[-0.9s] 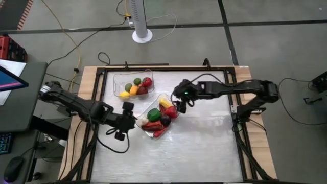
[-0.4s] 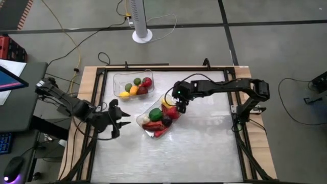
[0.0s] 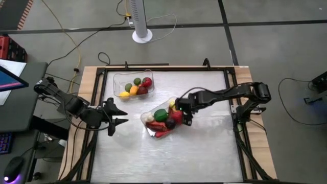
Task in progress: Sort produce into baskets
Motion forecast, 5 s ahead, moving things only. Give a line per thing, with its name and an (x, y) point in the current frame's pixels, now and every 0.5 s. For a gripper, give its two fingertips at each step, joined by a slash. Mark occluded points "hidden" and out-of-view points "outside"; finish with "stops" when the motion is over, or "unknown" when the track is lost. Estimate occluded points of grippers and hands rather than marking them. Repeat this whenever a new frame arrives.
robot's left gripper: (128, 114)/(128, 120) (127, 118)/(126, 124) (126, 106)/(127, 112) (117, 95)/(119, 100) (122, 101)/(123, 105) (120, 93)/(121, 96) (120, 88)/(122, 92) (124, 92)/(125, 96) (122, 91)/(124, 94) stops
robot's right gripper: (184, 116)/(186, 108) (185, 128)/(189, 120) (186, 112)/(189, 103) (201, 99)/(204, 90) (210, 93)/(213, 86) (212, 90)/(216, 83) (210, 90)/(213, 84) (207, 91)/(209, 86) stops

